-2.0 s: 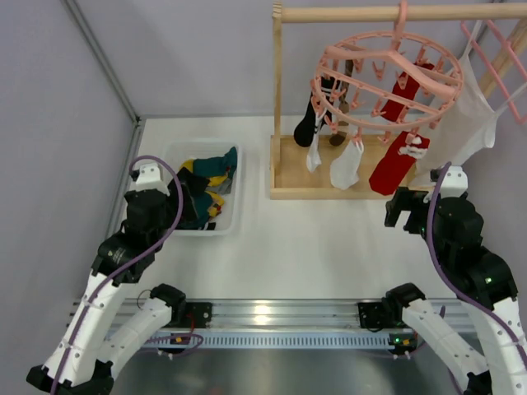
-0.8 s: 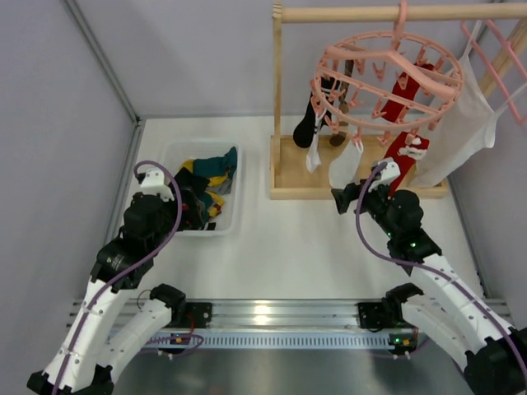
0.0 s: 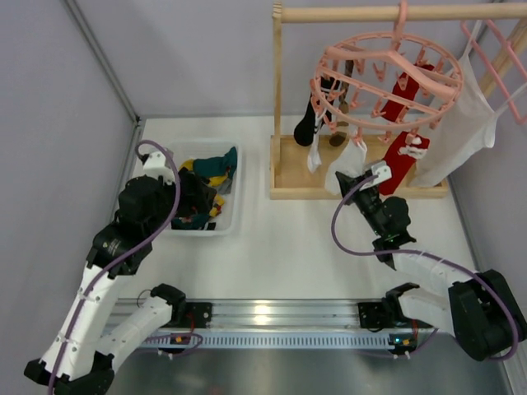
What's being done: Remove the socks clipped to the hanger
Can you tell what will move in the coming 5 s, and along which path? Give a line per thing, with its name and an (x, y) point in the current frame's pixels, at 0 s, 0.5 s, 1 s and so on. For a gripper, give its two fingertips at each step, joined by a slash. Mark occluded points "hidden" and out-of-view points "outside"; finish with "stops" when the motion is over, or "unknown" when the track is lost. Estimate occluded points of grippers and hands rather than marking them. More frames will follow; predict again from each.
plain white sock: (345, 168) (335, 174) (322, 174) hidden hidden hidden (302, 199) (288, 198) (225, 176) (202, 190) (206, 185)
red Santa sock: (401, 162) (402, 163) (385, 164) (375, 168) (375, 168) (377, 166) (379, 165) (380, 169) (381, 168) (373, 163) (378, 164)
white sock with black stripes: (315, 144) (316, 146) hidden hidden (307, 119) (309, 119) (311, 123) (311, 129) (310, 127) stops
black sock with white stripes: (312, 115) (312, 118) hidden (326, 95) stops
brown striped sock: (343, 105) (342, 107) (347, 99) (359, 91) (358, 92) (357, 93) (355, 97) (353, 102) stops
red sock: (405, 92) (403, 92) (406, 95) (418, 100) (418, 99) (418, 100) (416, 100) (416, 106) stops
robot's left gripper: (186, 192)/(215, 190) (256, 143)/(291, 148) (304, 119)/(341, 132) (314, 125)/(340, 137) (315, 116)/(334, 123) (323, 117)/(331, 120) (312, 120)/(337, 131) (227, 125)/(266, 128) (144, 160)/(184, 150) (144, 164)/(183, 156) (178, 177)/(214, 178)
robot's right gripper: (336, 171)/(337, 171) (322, 182)/(323, 182) (304, 180)/(305, 179) (295, 178)/(296, 178) (292, 179)/(293, 179) (290, 182)/(290, 182) (306, 198)/(306, 198) (295, 206)/(295, 205) (220, 178)/(221, 177) (210, 189)/(229, 170) (300, 190)/(329, 177)

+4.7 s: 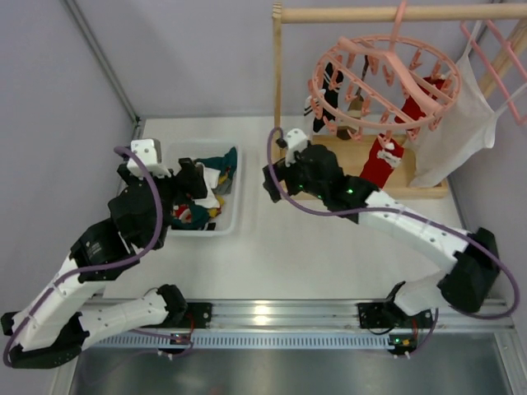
red Santa sock: (380, 165) (376, 164) (373, 165) (370, 166) (365, 168) (338, 172) (316, 174) (313, 171) (316, 167) (314, 169) (302, 195)
white sock with black stripes: (310, 123) (310, 127) (310, 127) (309, 126) (308, 126) (306, 115) hidden hidden (315, 94) (325, 89) (320, 91)
black sock with white stripes: (327, 97) (328, 98) (327, 98) (327, 98) (327, 98) (331, 89) (360, 86) (365, 80) (361, 73) (366, 83) (358, 73)
brown striped sock: (354, 102) (354, 102) (354, 102) (354, 102) (355, 102) (362, 98) (395, 100) (391, 99) (377, 97) (405, 100) (386, 98)
red sock: (417, 105) (417, 105) (417, 105) (417, 105) (418, 106) (418, 110) (433, 133) (433, 136) (428, 132) (434, 135) (427, 125)
robot's left gripper: (164, 168)/(201, 165) (185, 186)/(220, 189) (190, 191)/(225, 195) (197, 194)/(231, 200) (213, 178)/(247, 181) (263, 132)/(300, 137) (306, 116)/(343, 131) (313, 117)/(342, 131) (319, 114)/(336, 122) (323, 116)/(337, 122) (327, 116)/(337, 121)
robot's right gripper: (264, 185)/(290, 168) (330, 191)/(362, 184) (364, 187)/(396, 191) (353, 183)/(369, 181) (353, 179)/(354, 179) (323, 186)/(324, 186) (302, 186)/(303, 186) (300, 184)/(301, 184) (294, 185)/(294, 185) (292, 186)/(293, 186) (294, 196)/(295, 196)

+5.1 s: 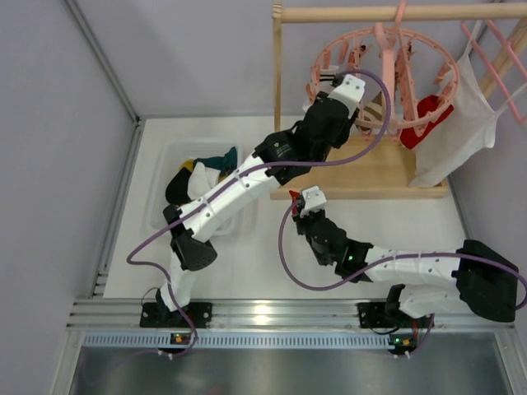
red Santa sock: (298, 202) (293, 218) (227, 194) (201, 195) stops
white sock with black stripes: (318, 92) (308, 130) (314, 106) (309, 134) (308, 128) (312, 129) (312, 128) (313, 129) (314, 132) (311, 138) (338, 161)
black sock with white stripes: (356, 70) (340, 107) (334, 92) (329, 102) (325, 102) (324, 102) (326, 102) (326, 101) (326, 101) (327, 104) (322, 130)
brown striped sock: (381, 97) (380, 105) (365, 100) (367, 100) (360, 100) (358, 100) (357, 100) (359, 99) (361, 100) (361, 102) (337, 105)
red sock: (424, 121) (429, 138) (423, 106) (420, 124) (420, 108) (416, 108) (420, 106) (421, 105) (421, 107) (421, 113) (389, 98)
robot's left gripper: (323, 116)/(338, 123) (255, 123)/(293, 130) (148, 168)/(184, 158) (132, 202)/(167, 189) (184, 206)/(214, 201) (265, 194)/(291, 200) (296, 161)/(322, 170) (306, 150)/(328, 158) (321, 146)/(321, 146) (316, 166)/(316, 166) (351, 200)/(351, 200)
robot's right gripper: (296, 202)/(297, 202) (291, 212)/(292, 212) (229, 191)/(229, 190) (192, 185)/(207, 166) (261, 179)/(283, 159) (325, 200)/(352, 181) (340, 212)/(368, 192) (339, 218)/(364, 196) (336, 222)/(359, 199) (350, 206)/(376, 188) (371, 178)/(400, 163)

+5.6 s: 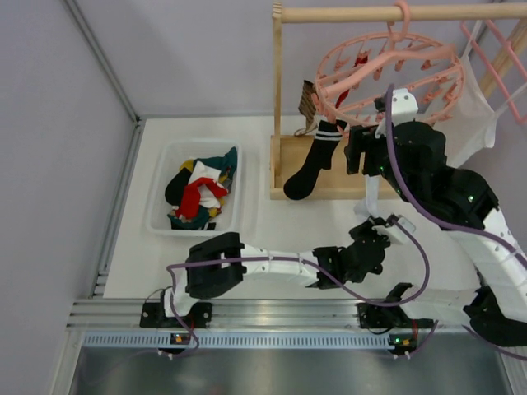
white sock with black stripes: (371, 189) (380, 193) (383, 193) (384, 193) (384, 193) (384, 193) (383, 206) (348, 225) (270, 203) (220, 179) (204, 158)
black sock with white stripes: (315, 162) (340, 166) (332, 166) (331, 163) (333, 161) (334, 160) (333, 159) (333, 160) (333, 168) (338, 164) (327, 164)
brown striped sock: (307, 109) (314, 139) (310, 133) (310, 128) (311, 126) (312, 129) (310, 126) (311, 128) (307, 137) (313, 134) (309, 131)
red sock: (350, 80) (345, 73) (344, 72) (346, 70) (347, 67) (345, 66) (344, 66) (346, 69) (341, 81) (342, 81) (339, 88)
robot's left gripper: (374, 216)/(374, 216) (388, 215)/(388, 215) (391, 218)/(391, 218) (393, 219)/(393, 219) (394, 219)/(394, 219) (394, 219)/(394, 219) (390, 224)/(390, 224) (349, 231)/(349, 231) (264, 192)/(264, 192) (196, 149)/(196, 149) (193, 162)/(218, 150)
robot's right gripper: (347, 148)/(377, 142) (371, 143)/(402, 140) (388, 144)/(415, 142) (393, 132)/(417, 132) (394, 130)/(412, 129) (396, 130)/(406, 130) (392, 129)/(402, 129) (388, 129)/(400, 130) (380, 135)/(423, 135) (371, 153)/(412, 147) (366, 169)/(404, 163)

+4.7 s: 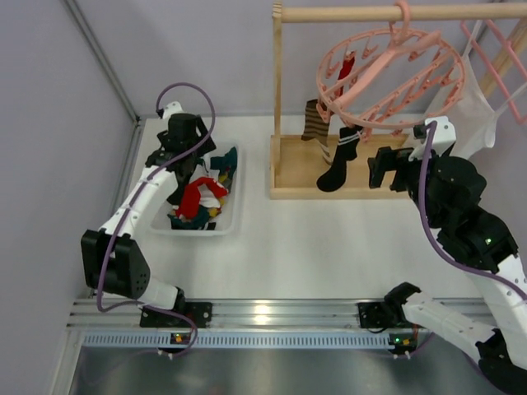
white sock with black stripes: (201, 167) (207, 154) stops
black sock with white stripes: (341, 160) (323, 163) (324, 159) (325, 159) (343, 170) (364, 181) (378, 188) (377, 189) stops
brown striped sock: (318, 130) (306, 131) (307, 128) (308, 125) (313, 133) (320, 143) (336, 155) (333, 159) (323, 158) stops
red sock: (343, 78) (341, 85) (347, 79) (348, 82) (344, 82) (340, 84) (321, 101) (312, 109) (317, 107) stops
robot's left gripper: (185, 152)/(207, 142) (234, 170)/(261, 167) (300, 169)/(320, 184) (326, 172)/(329, 175) (334, 180)/(334, 180) (363, 198)/(363, 198) (378, 216)/(378, 216) (375, 216)/(375, 216) stops
robot's right gripper: (370, 158)/(410, 152) (365, 183)/(401, 176) (359, 194)/(392, 180) (350, 202)/(379, 183) (356, 190)/(387, 175) (374, 164)/(406, 155) (359, 142)/(392, 136) (367, 143)/(397, 138) (367, 142)/(392, 137) (361, 139)/(381, 135) (363, 138)/(381, 135)

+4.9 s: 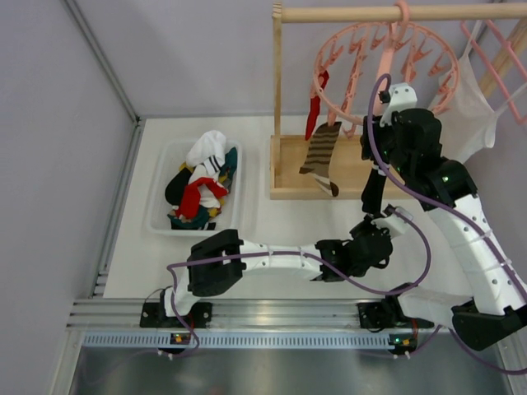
black sock with white stripes: (374, 189) (370, 197) (335, 223) (269, 198) (213, 178) (188, 174) (184, 170) stops
red sock: (315, 105) (316, 99) (306, 105) (306, 112) (309, 114) (320, 107) (309, 111) (323, 102) (322, 97) (321, 100) (319, 105)
robot's left gripper: (374, 218)/(374, 218) (373, 220)/(373, 220) (346, 224)/(346, 224) (269, 179)/(269, 179) (202, 158)/(202, 158) (190, 163)/(216, 152) (250, 164)/(276, 167) (301, 166)/(319, 184) (306, 154)/(326, 170) (323, 162)/(323, 162) (334, 188)/(334, 188)
robot's right gripper: (363, 138)/(380, 135) (367, 135)/(375, 134) (364, 137)/(380, 134) (357, 148)/(394, 142) (367, 156)/(403, 149) (366, 167)/(402, 159) (367, 183)/(400, 173) (358, 198)/(387, 184) (352, 206)/(378, 188) (348, 202)/(373, 184) (368, 181)/(396, 174)

